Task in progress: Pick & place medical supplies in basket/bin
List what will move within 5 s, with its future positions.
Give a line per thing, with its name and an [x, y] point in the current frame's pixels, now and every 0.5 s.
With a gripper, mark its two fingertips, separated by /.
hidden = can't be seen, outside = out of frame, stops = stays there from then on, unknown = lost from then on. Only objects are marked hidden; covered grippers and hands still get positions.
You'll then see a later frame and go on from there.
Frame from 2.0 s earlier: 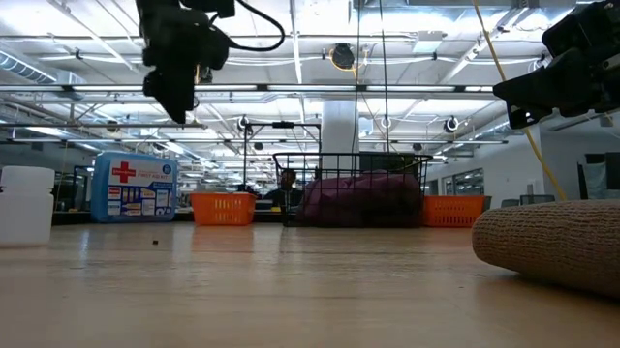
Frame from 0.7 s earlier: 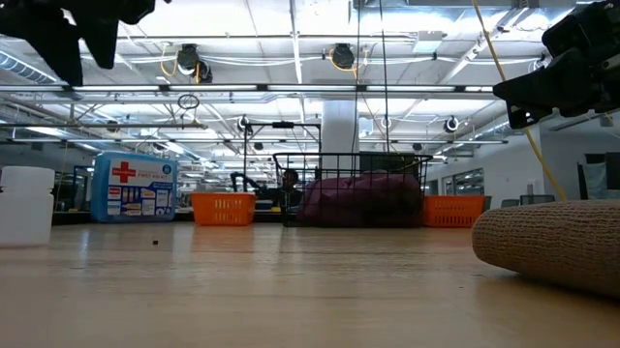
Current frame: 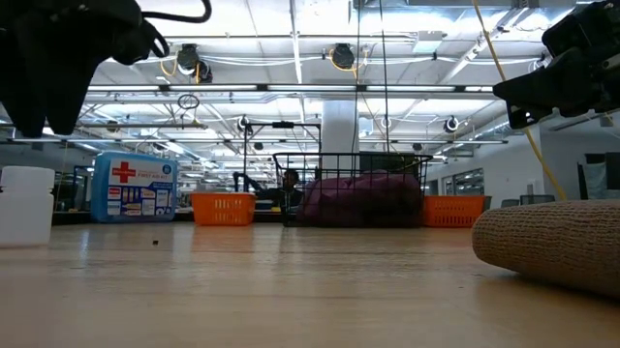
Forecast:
robot's left gripper: [32, 140]/[63, 135] [8, 171]/[30, 177] [9, 192]/[31, 196] [11, 192]/[30, 196] [18, 192]/[38, 195] [11, 192]/[30, 196] [11, 192]/[30, 196] [16, 192]/[36, 195] stops

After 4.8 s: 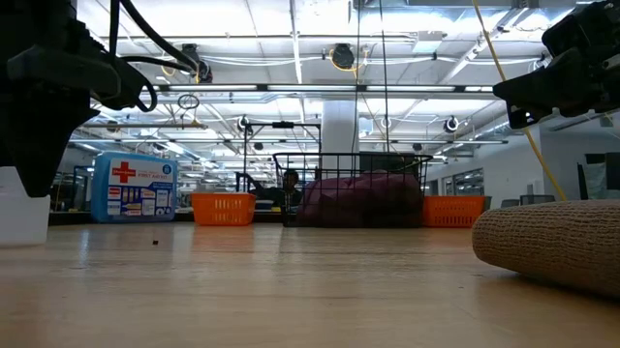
white pill bottle: [20, 206] [20, 206] [20, 206] [20, 206] [20, 206] [21, 206] [21, 206] [20, 206] [59, 206] [132, 207] [206, 178]
robot's left gripper: [17, 192]/[36, 195] [18, 192]/[38, 195] [18, 192]/[38, 195] [18, 192]/[38, 195] [15, 192]/[35, 195] [14, 192]/[34, 195] [18, 192]/[30, 194] [18, 192]/[30, 194] [58, 195]/[72, 193] [131, 197]/[144, 195] [211, 182]/[223, 179]

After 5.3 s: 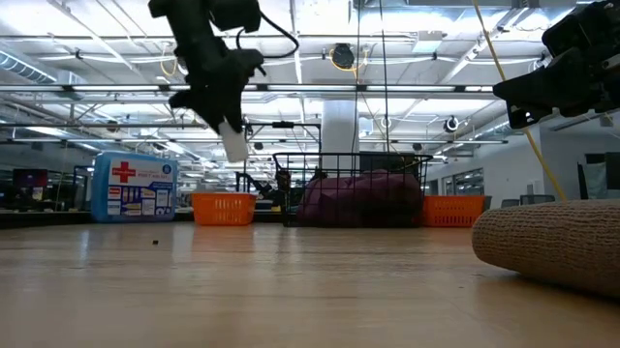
white pill bottle: [233, 140] [222, 131] [216, 151] [214, 188] [216, 204] [218, 204] [219, 204] [219, 204] [220, 206] stops
robot's left gripper: [231, 138]/[241, 132] [224, 113]/[234, 110] [211, 144]/[221, 142] [210, 185]/[221, 185] [214, 198]/[225, 199] [216, 198]/[226, 199] [216, 198]/[227, 199] [215, 198]/[227, 199] [217, 198]/[228, 199] [215, 208]/[226, 209] [215, 207]/[227, 209]

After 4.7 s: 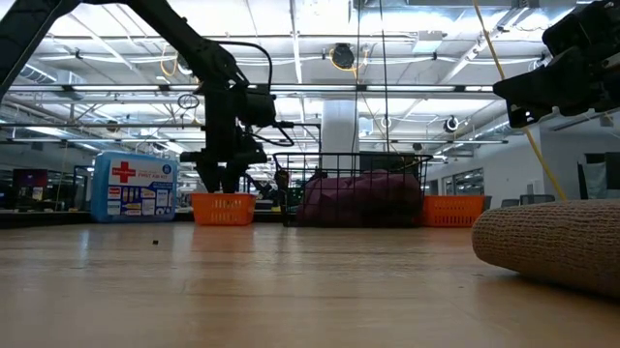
robot's left gripper: [215, 207]/[226, 208] [211, 211]/[225, 213] [211, 209]/[229, 211] [213, 202]/[231, 203] [218, 145]/[235, 142] [183, 41]/[196, 27] outside [104, 18]/[116, 4] [125, 113]/[141, 107] [178, 111]/[182, 99] [175, 65]/[153, 41]

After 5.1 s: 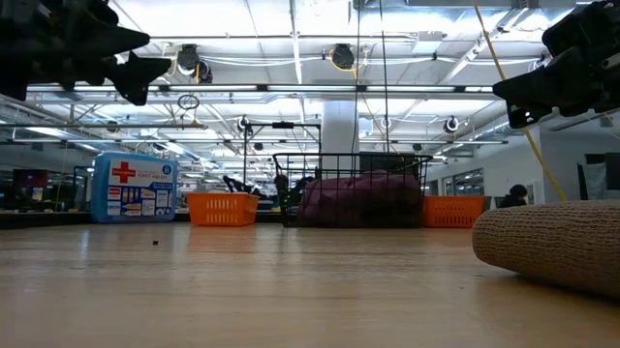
robot's left gripper: [174, 62]/[150, 38] [173, 90]/[154, 71] [156, 88]/[136, 70] [153, 107]/[135, 91] stops
robot's right gripper: [496, 94]/[496, 94] [496, 93]/[496, 93] [496, 94]/[496, 94] [496, 93]/[496, 93] [496, 93]/[496, 93] [496, 93]/[496, 93] [499, 29]/[499, 29] [486, 28]/[486, 28] outside outside outside/[487, 124]

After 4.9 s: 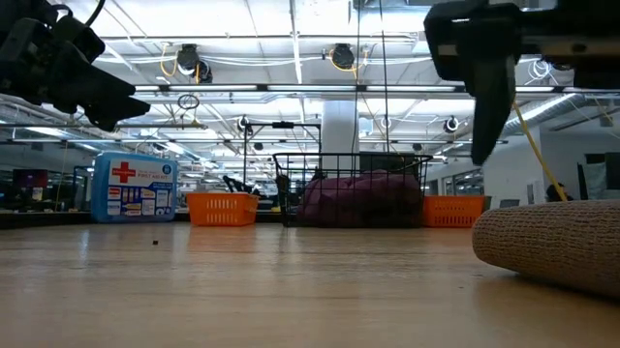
brown bandage roll: [567, 247] [523, 255] [467, 246] [455, 243] [454, 242] [398, 158] [330, 54] [370, 54] [416, 123] [447, 189] [444, 194]
robot's right gripper: outside/[478, 106] [528, 169]/[424, 135] [445, 164]/[377, 142] [388, 29]/[369, 66] [461, 122]/[440, 169] [428, 215]/[414, 226] [330, 60]/[330, 68] [370, 47]/[372, 49] [433, 128]/[437, 128] [448, 191]/[452, 191] [442, 196]/[452, 197]

